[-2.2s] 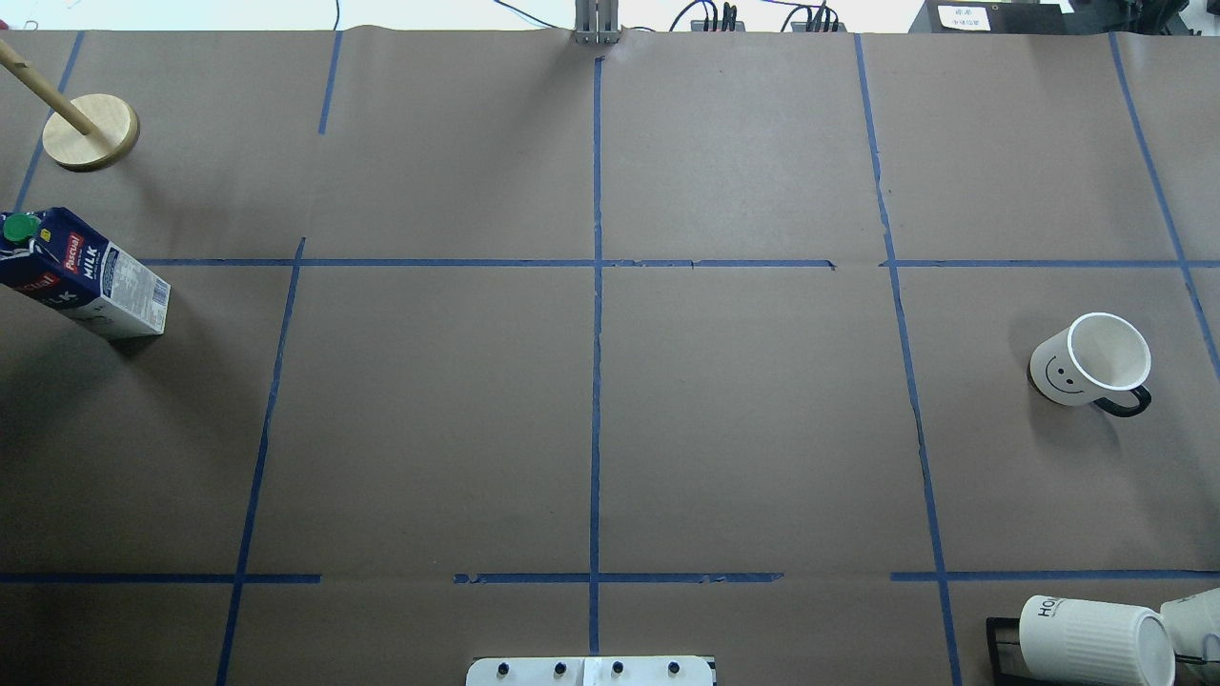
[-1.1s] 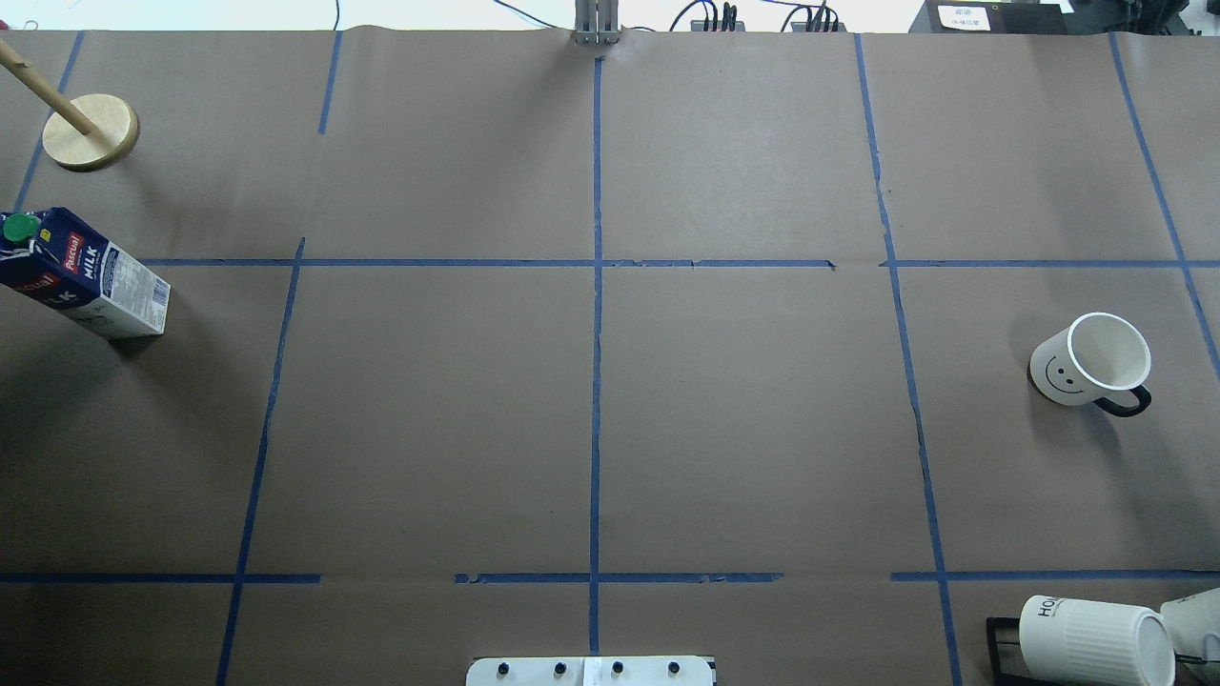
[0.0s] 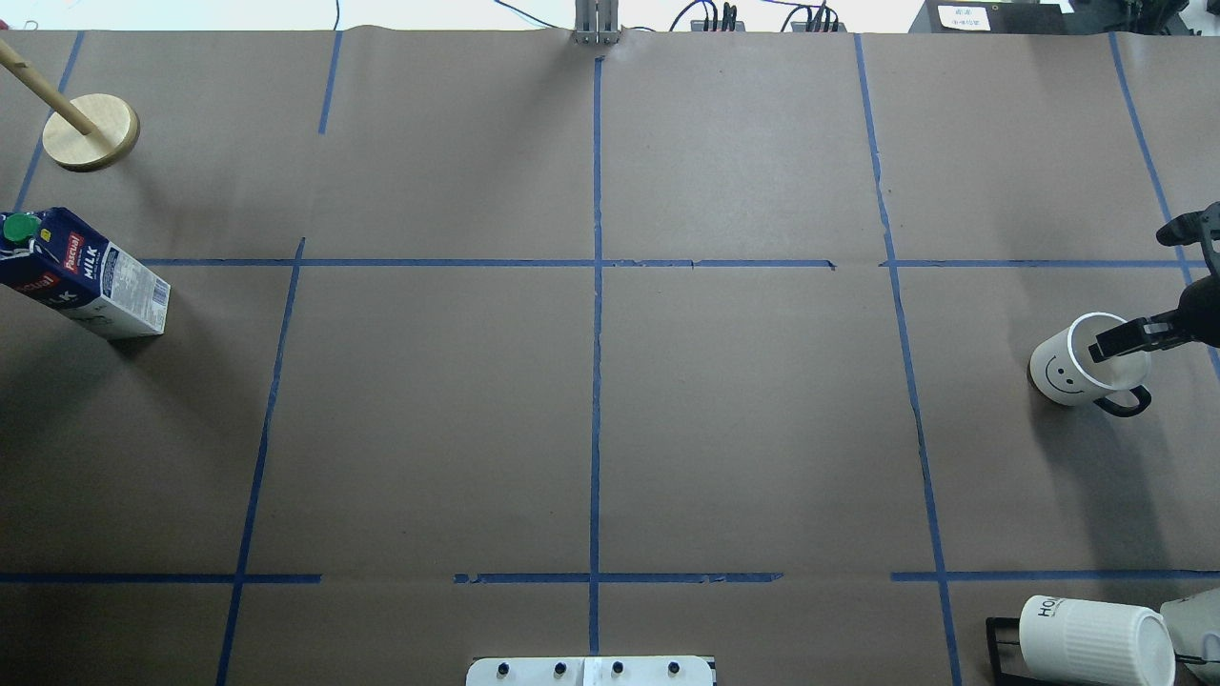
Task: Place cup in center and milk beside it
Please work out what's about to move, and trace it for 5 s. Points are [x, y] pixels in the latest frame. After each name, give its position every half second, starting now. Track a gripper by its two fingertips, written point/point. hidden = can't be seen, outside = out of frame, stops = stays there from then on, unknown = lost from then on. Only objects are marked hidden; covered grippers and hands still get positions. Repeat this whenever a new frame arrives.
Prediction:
white smiley mug with black handle: [1090, 362] [1057, 337] [1023, 313] [962, 290] [796, 274] [658, 269] [633, 283] [628, 294] stops
robot's right gripper: [1096, 353]/[1158, 342] [1099, 350]/[1125, 345] [1095, 342]/[1098, 342] [1005, 289]/[1009, 289] [820, 283]/[824, 284] [689, 282]/[692, 283] [663, 303]/[667, 304] [653, 312]/[661, 316] [644, 264]/[702, 291] [793, 198]/[874, 212] [1040, 204]/[1123, 200]

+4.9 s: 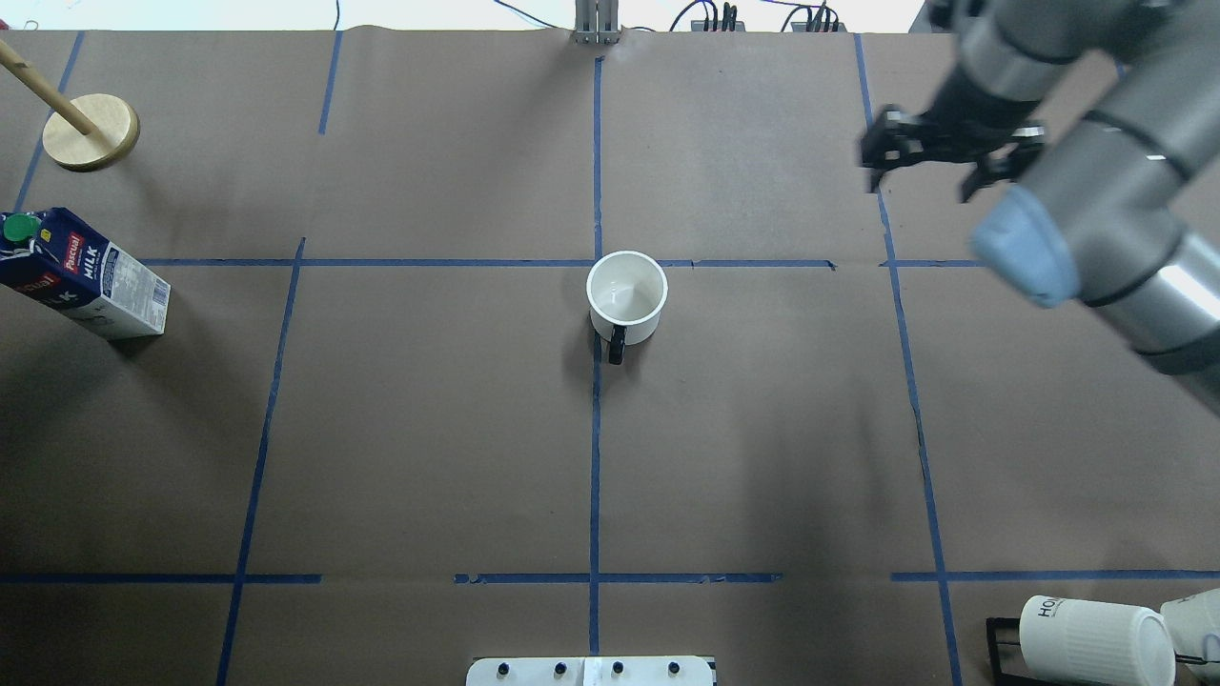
blue milk carton with green cap: [84, 274] [84, 274] [84, 274] [84, 274] [84, 274] [84, 274] [84, 274] [87, 268] [132, 247] [301, 251] [480, 259]
robot's left gripper: outside outside outside outside/[26, 201] outside/[59, 224] outside/[67, 234] outside/[76, 239] [31, 238]/[67, 238] [74, 201]/[111, 200] [270, 205]/[308, 204] [469, 219]/[506, 215]
robot's right gripper: [976, 194]/[1060, 195] outside outside outside stops

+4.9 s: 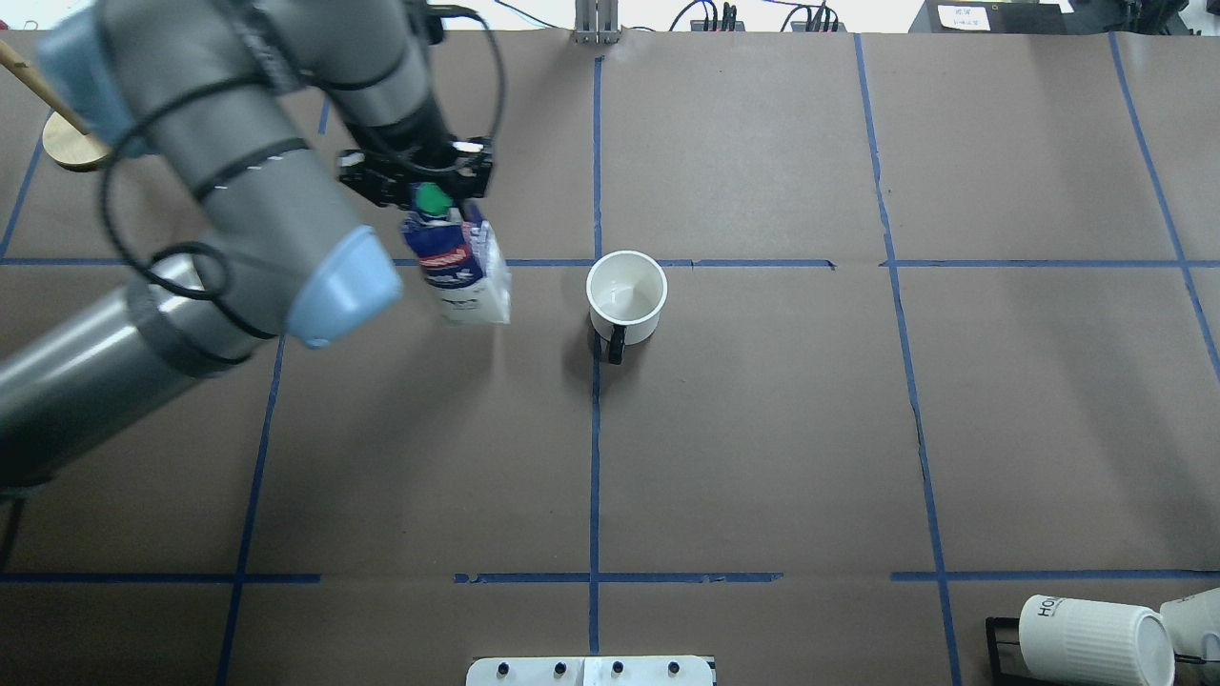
blue milk carton with green cap: [457, 257] [536, 267] [551, 280] stops
robot's left gripper: [431, 217]/[468, 213] [521, 236]/[556, 232] [514, 240]/[572, 234] [466, 202]/[550, 197] [172, 169]/[257, 187] outside outside outside outside stops

